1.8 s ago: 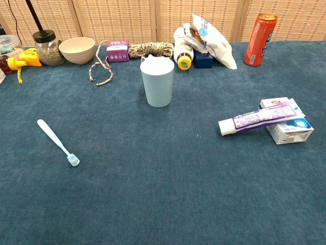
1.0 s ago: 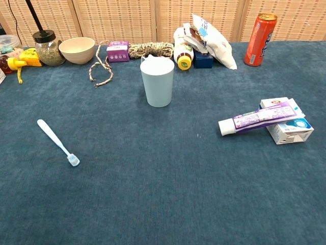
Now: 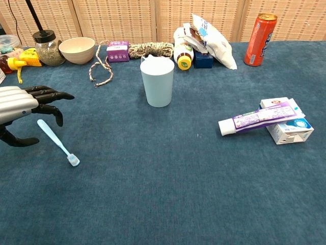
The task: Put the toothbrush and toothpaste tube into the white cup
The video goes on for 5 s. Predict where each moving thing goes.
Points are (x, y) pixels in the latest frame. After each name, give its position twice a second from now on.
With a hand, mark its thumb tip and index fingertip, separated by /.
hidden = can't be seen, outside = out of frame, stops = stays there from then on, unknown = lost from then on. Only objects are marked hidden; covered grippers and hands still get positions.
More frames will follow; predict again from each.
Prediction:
light blue toothbrush: (58, 142) (58, 142) (58, 140) (59, 139) (61, 139) (60, 128) (62, 69) (99, 12) (148, 14) (157, 30) (156, 45)
left robot hand: (38, 140)/(60, 125) (48, 142)/(65, 131) (55, 142)/(70, 133) (57, 142)/(68, 136) (59, 142)/(67, 138) (58, 131)/(65, 127) (62, 78)/(69, 72) (99, 18)/(106, 13) (147, 11)/(152, 8) (159, 31)/(162, 25) (156, 45)/(159, 39)

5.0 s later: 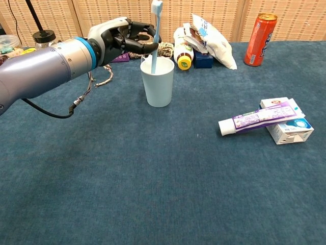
light blue toothbrush: (155, 44) (163, 56) (169, 64) stops
purple and white toothpaste tube: (261, 118) (261, 118) (261, 118) (261, 118) (261, 118) (261, 118) (256, 114) (251, 92) (228, 51) (195, 29) (175, 42)
left robot hand: (157, 46)/(160, 40) (144, 25)/(142, 16) (95, 6)/(91, 0) outside outside outside outside outside outside outside outside
right robot hand: outside outside outside (325, 130)/(279, 82) (295, 137)/(250, 86) (266, 139)/(229, 97) (251, 128)/(232, 105) (244, 103)/(235, 86) (226, 62)/(215, 46) (199, 38)/(185, 25) (179, 46)/(165, 38)

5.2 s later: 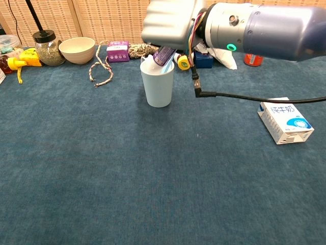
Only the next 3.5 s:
light blue toothbrush: (168, 65) (166, 66) (164, 68) hidden hidden (152, 68) (148, 67) (146, 67)
purple and white toothpaste tube: (169, 48) (162, 59) (156, 62) hidden (146, 65) (145, 62) (142, 70) (141, 72)
white cup: (157, 81) (157, 81) (157, 82) (158, 83) (146, 84) stops
right robot hand: (172, 50)/(158, 43) (166, 57)/(152, 53) (159, 61)/(145, 58) (158, 66)/(144, 64) (152, 66)/(130, 68) (146, 62)/(122, 64) (145, 58)/(120, 55) (142, 36)/(115, 33)

